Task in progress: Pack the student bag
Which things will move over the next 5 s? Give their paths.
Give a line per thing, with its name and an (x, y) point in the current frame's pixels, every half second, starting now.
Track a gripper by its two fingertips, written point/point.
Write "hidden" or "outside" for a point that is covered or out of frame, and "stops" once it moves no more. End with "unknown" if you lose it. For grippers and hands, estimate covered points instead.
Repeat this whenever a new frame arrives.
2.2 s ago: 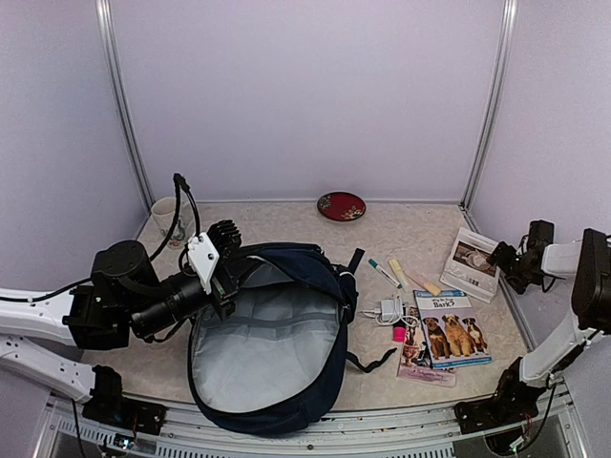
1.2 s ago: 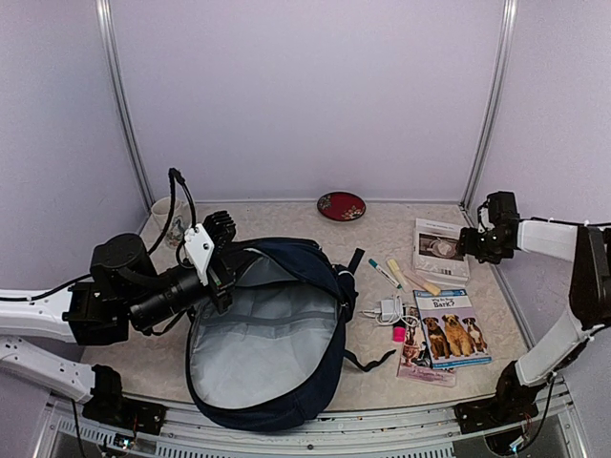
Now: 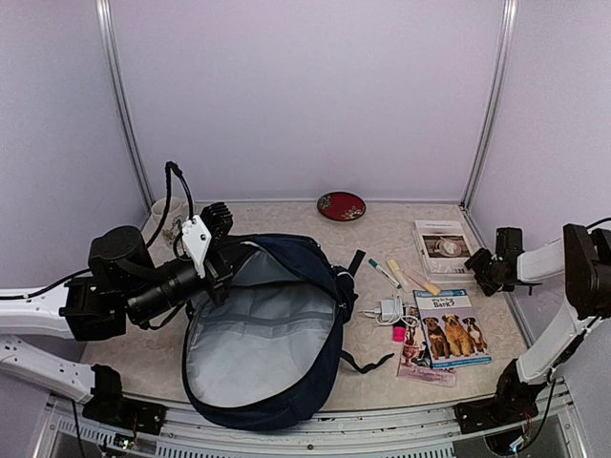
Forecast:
navy backpack: (264, 330) (259, 314) (258, 310) (257, 309) (254, 309) (251, 307) (250, 307) (249, 306) (249, 306) (252, 299) (262, 281)
thick white book with coffee photo: (446, 251) (447, 251) (451, 251) (456, 252) (460, 252) (469, 254) (484, 255) (495, 255) (497, 252) hidden (383, 140)
robot's left gripper: (257, 239)/(259, 241) (255, 216)/(256, 218) (252, 213)/(254, 214) (247, 213)/(249, 214) (241, 213)/(243, 215) (235, 212)/(236, 213) (235, 212)/(237, 213) (231, 210)/(233, 212) (230, 210)/(232, 211) (242, 207)/(243, 208) (249, 184)/(250, 185)
robot's right gripper: (467, 262)/(480, 280) (462, 216)/(488, 226) (411, 252)/(427, 241) (427, 257)/(440, 242) (431, 253)/(442, 239) (446, 261)/(456, 247) (465, 253)/(471, 244) (476, 253)/(482, 244) (480, 244)/(480, 243) (468, 181)/(468, 181) (405, 148)/(405, 148)

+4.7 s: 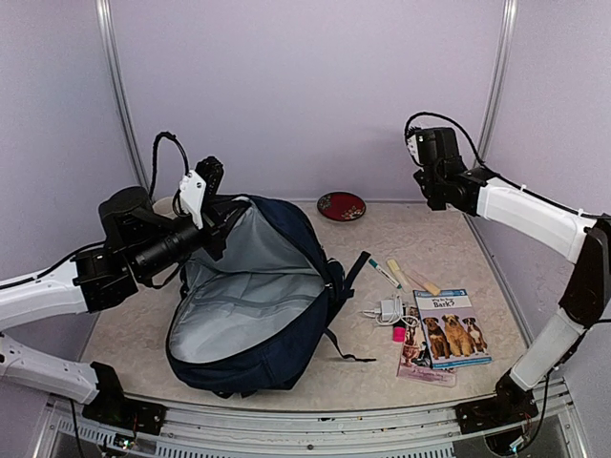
navy backpack: (253, 296) (264, 280) (264, 289) (264, 293) (278, 305) (303, 326) (291, 321) (268, 317) (274, 319) (270, 299) (264, 300)
thick white book with coffee photo: hidden (371, 155) (320, 225) (320, 262) (310, 291) (292, 292) (275, 291) (267, 303) (273, 312) (267, 298) (255, 296)
robot's left gripper: (246, 199)/(247, 200) (247, 182)/(249, 183) (254, 192)/(256, 193) (249, 189)/(250, 190) (271, 207)/(272, 209) (307, 220)/(309, 222) (297, 222)/(298, 224) (256, 219)/(258, 221) (249, 209)/(251, 210) (227, 189)/(229, 190) (246, 193)/(248, 193)
robot's right gripper: (443, 165)/(443, 165) (416, 134)/(416, 134) (358, 241)/(358, 240) (343, 266)/(343, 266) (349, 293)/(349, 293) (332, 294)/(332, 294) (304, 284)/(304, 284) (288, 294)/(286, 267) (293, 325)/(297, 285) (337, 307)/(341, 260) (416, 219)/(446, 219)

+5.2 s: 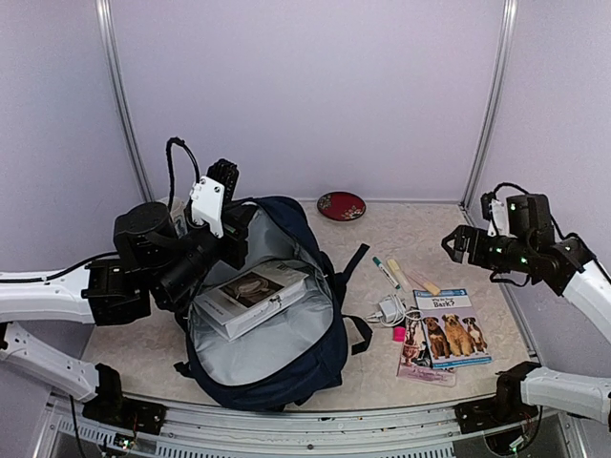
navy backpack: (264, 305) (265, 331) (264, 331) (263, 331) (264, 331) (264, 330) (264, 330) (264, 330) (264, 329) (259, 319) (268, 300)
dog picture book: (452, 328) (452, 328) (432, 333) (413, 336) (401, 328) (390, 322) (395, 311) (395, 305) (399, 298) (376, 278) (363, 286)
pink paperback book: (428, 345) (428, 345) (418, 348) (407, 349) (397, 348) (387, 349) (391, 344) stops
white charger with cable: (392, 311) (392, 311) (383, 309) (372, 308) (362, 304) (357, 303) (356, 301) (355, 302) (354, 302) hidden hidden
pink and black highlighter: (399, 327) (399, 327) (388, 327) (377, 325) (365, 322) (357, 321) (356, 320) (356, 320) (354, 321) hidden hidden
peach highlighter: (423, 282) (423, 282) (417, 283) (410, 283) (408, 279) (403, 275) (403, 275) hidden hidden hidden hidden
robot's left gripper: (254, 203)/(255, 204) (263, 245)/(264, 247) (258, 245)/(260, 246) (262, 247)/(264, 248) (268, 250)/(269, 251) (272, 249)/(273, 251) (272, 249)/(273, 251) (269, 249)/(270, 250) (265, 248)/(266, 249) (262, 226)/(263, 227) (275, 193)/(277, 194)
robot's right gripper: (443, 242)/(474, 251) (470, 299)/(495, 321) (453, 301)/(466, 319) (435, 320)/(444, 334) (430, 309)/(433, 317) (410, 301)/(412, 309) (411, 286)/(415, 290) (403, 277)/(407, 281) (415, 264)/(415, 264) (389, 242)/(389, 242) (389, 245)/(389, 245)

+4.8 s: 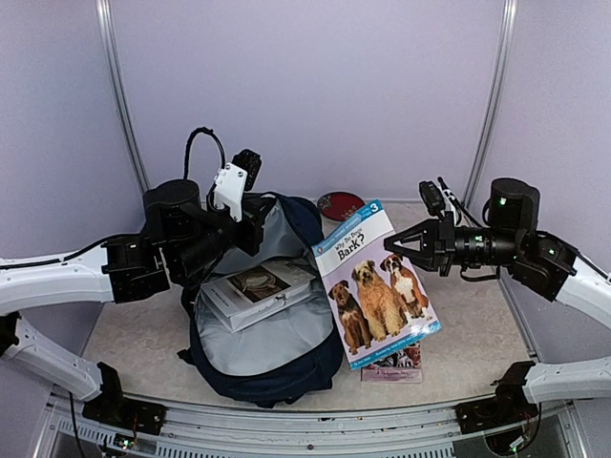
navy backpack: (264, 300) (278, 301) (285, 294) (285, 291) (276, 292) (270, 307) (268, 315) stops
dog picture book: (375, 284) (338, 290) (300, 280) (271, 275) (261, 281) (260, 289) hidden hidden hidden hidden (258, 293)
pink paperback book: (391, 343) (391, 343) (391, 343) (391, 343) (391, 343) (391, 343) (384, 338) (371, 327) (362, 312) (388, 267) (383, 244)
white charger with cable: hidden hidden hidden hidden (360, 295) (359, 295) (357, 290) (355, 281) (352, 274) (351, 272) hidden
robot's left gripper: (271, 199)/(272, 199) (289, 202)/(291, 202) (297, 221)/(299, 222) (296, 221)/(298, 222) (270, 196)/(271, 197) (257, 211)/(258, 212) (273, 265)/(274, 266) (285, 299)/(286, 300) (275, 296)/(276, 297) (264, 283)/(265, 284) (260, 256)/(262, 257)
robot's right gripper: (385, 245)/(385, 245) (349, 278)/(349, 278) (323, 258)/(323, 258) (299, 249)/(301, 255) (281, 254)/(308, 271) (363, 234)/(395, 243) (408, 338)/(432, 342) (385, 332)/(395, 340) (356, 302)/(361, 310) (373, 281)/(373, 281) (390, 228)/(390, 228)

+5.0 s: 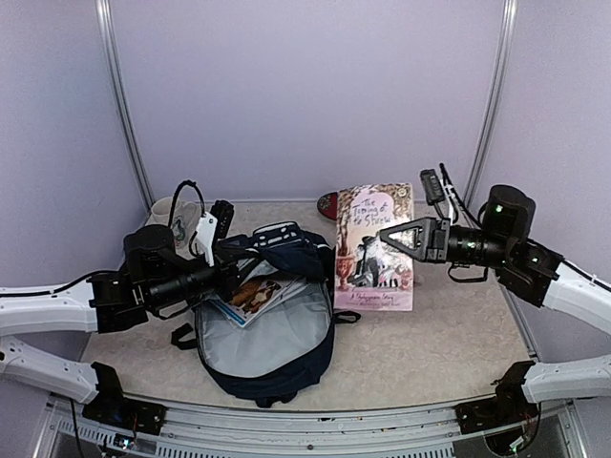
navy backpack: (264, 311) (266, 310) (271, 304) (276, 299) (274, 301) (271, 306) (270, 309) (268, 312) (250, 331) (244, 337) (243, 337)
thick white book with coffee photo: (262, 289) (262, 290) (261, 289) (259, 288) (258, 291) (258, 295) (258, 297) (257, 299) (245, 313) (238, 317) (238, 318)
dog picture book: (258, 293) (256, 294) (254, 291) (251, 290) (251, 293) (253, 297) (254, 299) (252, 303) (242, 317) (235, 321) (235, 322)
pink paperback book: (374, 248) (320, 308) (285, 307) (267, 285) (258, 283) (258, 288) (259, 292) (257, 296) (247, 312) (241, 317) (241, 317)
robot's left gripper: (260, 253)/(261, 254) (266, 232)/(268, 233) (267, 234)/(268, 234) (275, 243)/(277, 244) (266, 229)/(267, 230) (265, 234)/(267, 235) (271, 244)/(273, 245) (267, 249)/(268, 250) (226, 269)/(227, 270) (212, 276)/(213, 277) (211, 278)/(212, 279)
robot's right gripper: (382, 233)/(382, 233) (312, 322)/(312, 322) (274, 288)/(274, 288) (275, 256)/(276, 258) (268, 262)/(291, 269) (313, 273)/(339, 272) (320, 323)/(343, 320) (329, 320)/(335, 319) (323, 308)/(330, 305) (311, 312)/(312, 312) (307, 317)/(308, 314)

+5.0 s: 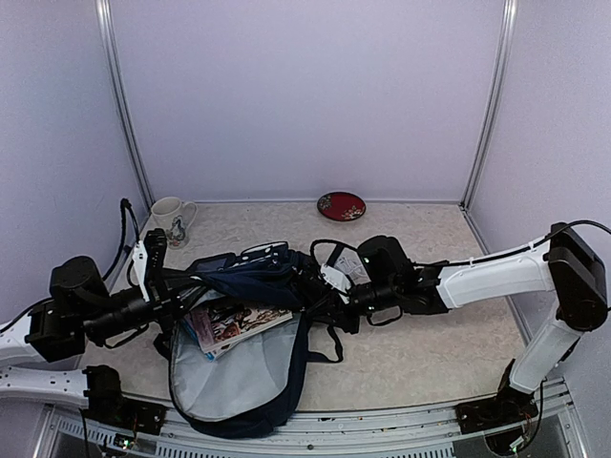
robot's right gripper: (307, 318)/(308, 314) (305, 317)/(307, 308) (305, 316)/(307, 304) (302, 321)/(303, 312) (302, 319)/(302, 318) (305, 329)/(306, 321) (303, 324)/(303, 324) (307, 323)/(307, 323) (299, 328)/(301, 322) (300, 325)/(301, 321) (304, 321)/(304, 321)

